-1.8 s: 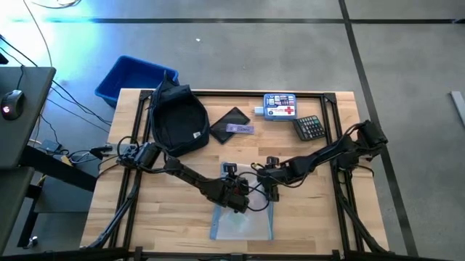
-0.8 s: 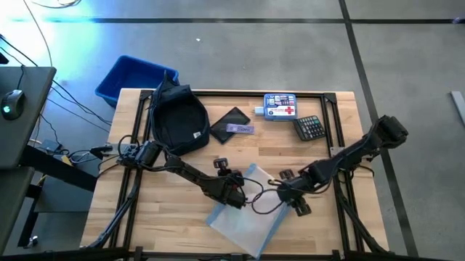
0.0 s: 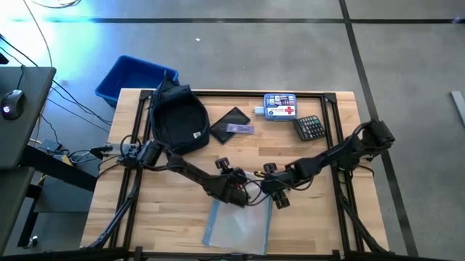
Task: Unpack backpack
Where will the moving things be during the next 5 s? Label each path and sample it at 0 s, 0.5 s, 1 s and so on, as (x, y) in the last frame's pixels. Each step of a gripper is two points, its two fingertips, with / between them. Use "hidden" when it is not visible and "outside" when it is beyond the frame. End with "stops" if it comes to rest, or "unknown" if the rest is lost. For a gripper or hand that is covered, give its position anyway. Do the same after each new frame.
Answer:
translucent zip pouch with blue edges: (239, 212) (238, 208) (236, 204) (236, 204) (238, 203) (240, 203) (239, 204) (239, 204) (239, 204) (239, 200) (238, 194)
robot's left gripper: (234, 169)/(234, 169) (224, 164)/(224, 164) (223, 164)/(223, 164) (223, 165)/(223, 165) (223, 165)/(223, 165) (220, 167)/(220, 167) (216, 171)/(216, 171) (217, 171)/(217, 171) (224, 199)/(224, 199) (234, 193)/(234, 193) (235, 179)/(235, 179)
robot's right gripper: (267, 197)/(263, 187) (274, 202)/(268, 188) (270, 204)/(269, 189) (264, 204)/(265, 190) (272, 196)/(273, 188) (277, 172)/(279, 164) (248, 126)/(251, 120) (247, 127)/(255, 113) (270, 194)/(267, 178) (265, 199)/(263, 184) (258, 210)/(252, 194)

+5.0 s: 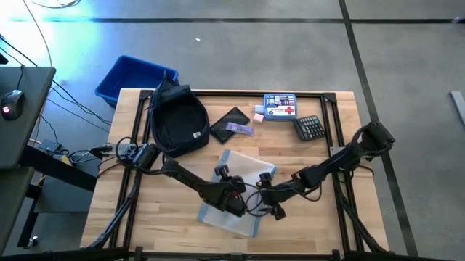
robot's right gripper: (258, 210)/(252, 194) (267, 213)/(261, 198) (266, 211)/(258, 196) (262, 211)/(251, 199) (267, 215)/(256, 203) (257, 219)/(245, 208) (253, 222)/(241, 212) (254, 213)/(248, 206) (262, 209)/(256, 201) (273, 215)/(266, 208) (280, 218)/(272, 212)

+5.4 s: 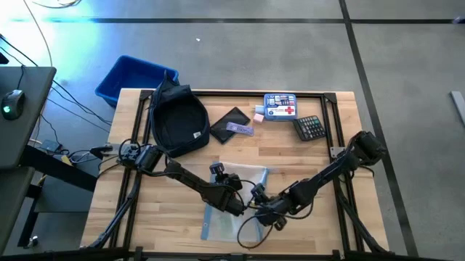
robot's left gripper: (227, 176)/(227, 176) (227, 176)/(227, 176) (227, 176)/(227, 176) (225, 175)/(225, 175) (225, 175)/(225, 175) (226, 175)/(226, 175) (226, 176)/(226, 176) (223, 175)/(223, 175) (220, 174)/(220, 174) (220, 166)/(220, 166) (220, 167)/(220, 167)
robot's right gripper: (257, 214)/(252, 206) (254, 208)/(253, 206) (281, 206)/(281, 206) (270, 208)/(270, 208) (258, 210)/(255, 207) (262, 201)/(250, 198) (264, 202)/(252, 194) (264, 206)/(261, 191) (259, 208)/(258, 192) (257, 234)/(251, 217) (263, 215)/(255, 201)

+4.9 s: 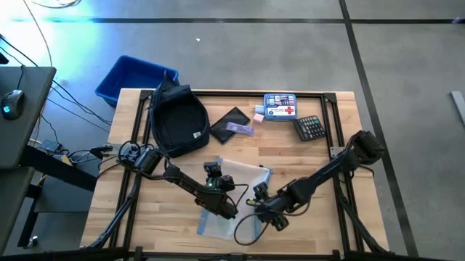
pink patterned card box: hidden hidden hidden hidden hidden (273, 173) (258, 139) (246, 116) (243, 114) stops
robot's left gripper: (220, 167)/(220, 167) (220, 167)/(220, 167) (221, 167)/(221, 167) (221, 167)/(221, 167) (221, 168)/(221, 168) (218, 169)/(218, 169) (219, 172)/(219, 172) (220, 172)/(220, 172) (220, 171)/(220, 171) (222, 179)/(222, 179) (213, 223)/(213, 223)
robot's right gripper: (263, 217)/(255, 203) (259, 216)/(250, 203) (254, 214)/(247, 201) (253, 213)/(247, 201) (264, 216)/(258, 203) (291, 196)/(285, 183) (253, 145)/(256, 133) (244, 127)/(251, 115) (267, 175)/(264, 161) (280, 211)/(274, 197) (274, 221)/(268, 206)

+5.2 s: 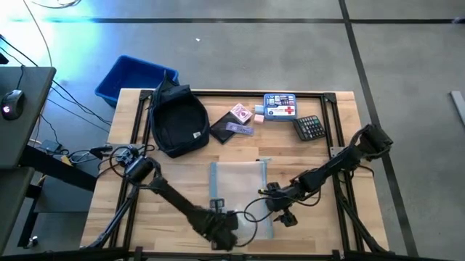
translucent zip pouch with blue edges: (240, 201) (239, 181) (239, 173) (239, 173) (238, 170) (236, 165) (247, 179) (256, 183) (253, 178) (250, 174) (247, 173)
green and white packet: hidden (222, 181) (222, 181) (222, 181) (220, 176) (215, 167) hidden (270, 187) (268, 181) hidden hidden
robot's left gripper: (226, 222)/(226, 222) (240, 200)/(240, 200) (238, 213)/(238, 214) (241, 205)/(240, 215) (229, 196)/(231, 204) (213, 183)/(215, 186) (232, 204)/(232, 204) (236, 194)/(236, 194) (239, 195)/(239, 195) (244, 199)/(244, 199) (243, 199)/(243, 199)
robot's right gripper: (273, 220)/(267, 206) (271, 218)/(265, 203) (263, 223)/(256, 207) (263, 223)/(257, 207) (264, 223)/(257, 207) (263, 223)/(257, 207) (264, 224)/(258, 208) (269, 232)/(261, 217) (262, 202)/(261, 190) (263, 188)/(262, 180) (259, 186)/(258, 181)

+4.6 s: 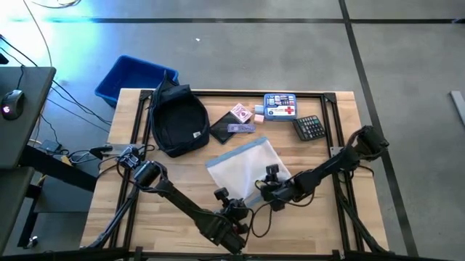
green and white packet: hidden hidden hidden (269, 207) (267, 206) hidden hidden (270, 152) (243, 128) (233, 128) (225, 128)
robot's left gripper: (244, 199)/(244, 199) (243, 199)/(243, 199) (238, 195)/(238, 195) (234, 193)/(234, 193) (234, 194)/(234, 194) (234, 194)/(234, 194) (233, 195)/(233, 195) (233, 196)/(233, 196) stops
robot's right gripper: (263, 189)/(261, 181) (259, 184)/(258, 182) (265, 202)/(265, 202) (273, 205)/(273, 205) (270, 212)/(268, 206) (267, 208)/(262, 195) (273, 210)/(273, 209) (262, 161)/(262, 161) (241, 125)/(241, 124) (233, 121)/(236, 112) (271, 169)/(269, 158)

